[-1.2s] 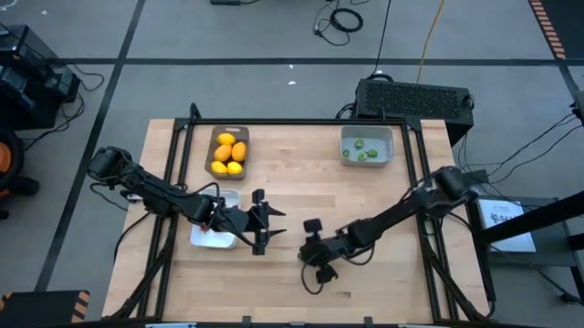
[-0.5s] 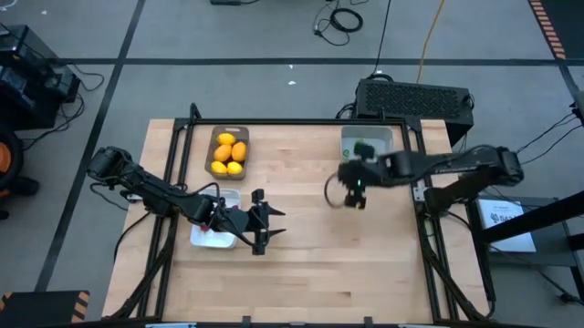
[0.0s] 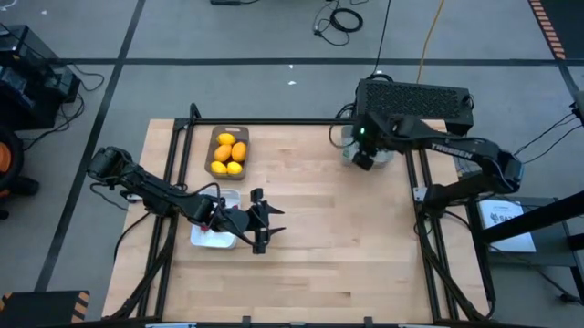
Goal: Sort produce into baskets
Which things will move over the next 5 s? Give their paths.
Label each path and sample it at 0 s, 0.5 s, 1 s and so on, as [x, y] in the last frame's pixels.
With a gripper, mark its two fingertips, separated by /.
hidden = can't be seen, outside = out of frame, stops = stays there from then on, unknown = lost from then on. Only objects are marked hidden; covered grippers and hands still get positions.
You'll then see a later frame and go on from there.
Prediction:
robot's left gripper: [285, 213]/[286, 228] [285, 210]/[286, 225] [285, 209]/[287, 224] [286, 207]/[287, 222] [263, 187]/[264, 204] [233, 169]/[236, 184] [223, 171]/[226, 184] [231, 176]/[234, 189] [228, 167]/[231, 178] [223, 169]/[226, 180] [223, 172]/[226, 182]
robot's right gripper: [361, 144]/[364, 138] [369, 137]/[374, 132] [371, 142]/[378, 134] [369, 148]/[375, 141] [366, 152]/[369, 146] [366, 159]/[368, 154] [351, 179]/[352, 176] [346, 191]/[346, 189] [350, 184]/[349, 182] [353, 183]/[353, 182] [358, 181]/[358, 180]

